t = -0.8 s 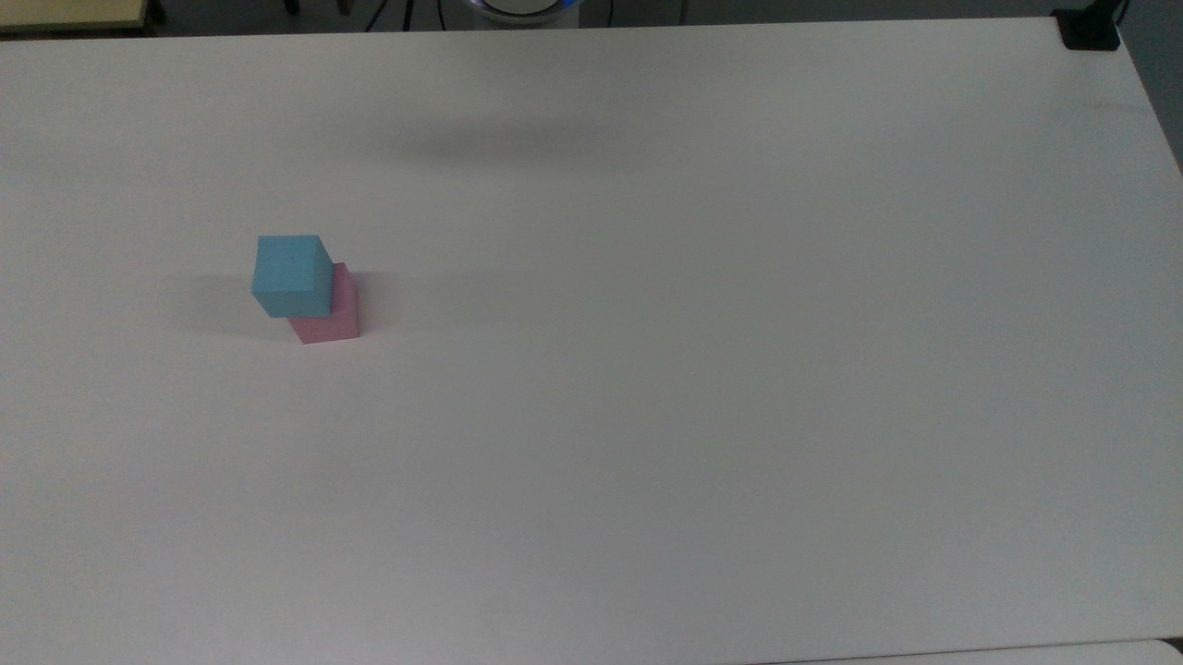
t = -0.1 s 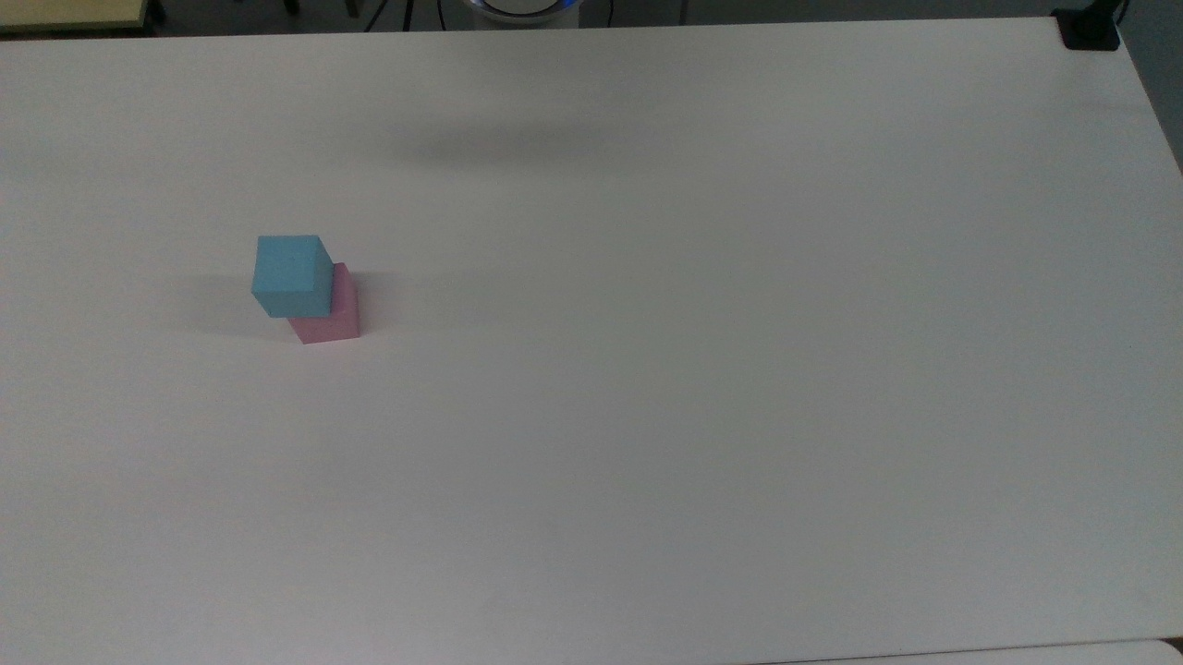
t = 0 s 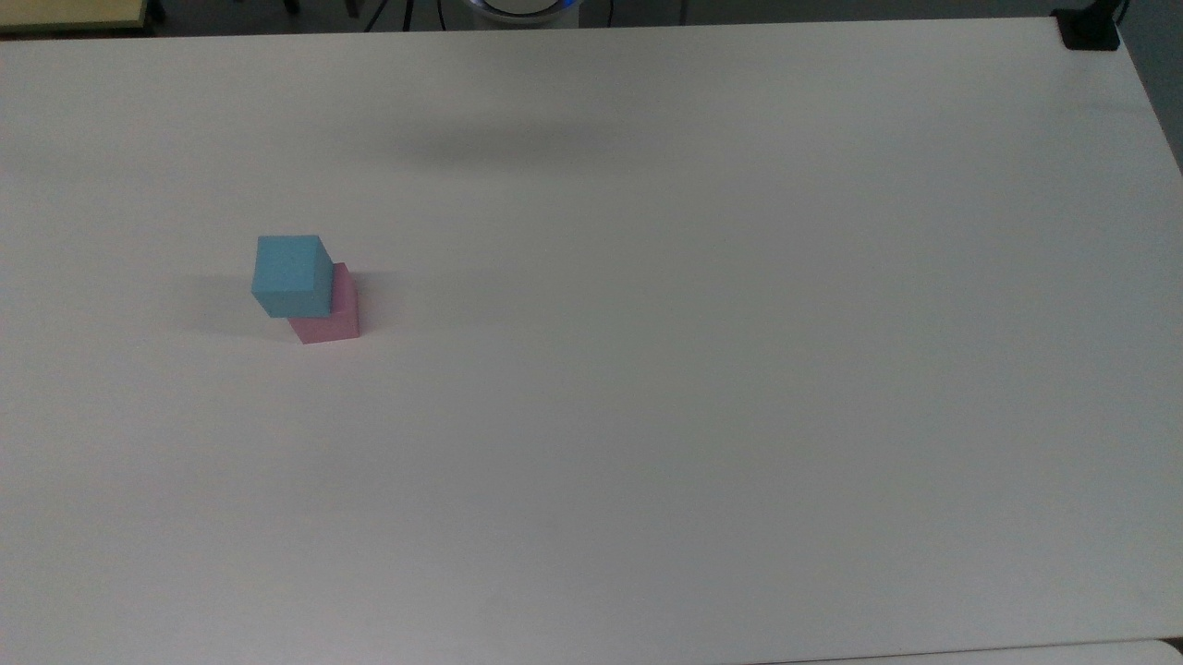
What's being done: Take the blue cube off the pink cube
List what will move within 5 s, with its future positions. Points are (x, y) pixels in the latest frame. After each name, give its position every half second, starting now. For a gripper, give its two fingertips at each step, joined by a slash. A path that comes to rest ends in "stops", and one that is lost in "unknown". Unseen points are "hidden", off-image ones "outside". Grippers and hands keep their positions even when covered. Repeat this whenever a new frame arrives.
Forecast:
blue cube: (292, 277) (292, 277) (292, 277) (292, 277) (292, 277) (292, 274) (231, 266) (165, 279) (143, 304) stops
gripper: outside/(358, 17) (258, 8)/(361, 26) (226, 102)/(329, 104) (235, 220)/(329, 227) (248, 254)/(337, 265) (269, 271)/(332, 279) (223, 260)/(276, 269) (119, 268)/(171, 281) (126, 293)/(176, 305) (103, 287)/(186, 307) (76, 181)/(167, 210)

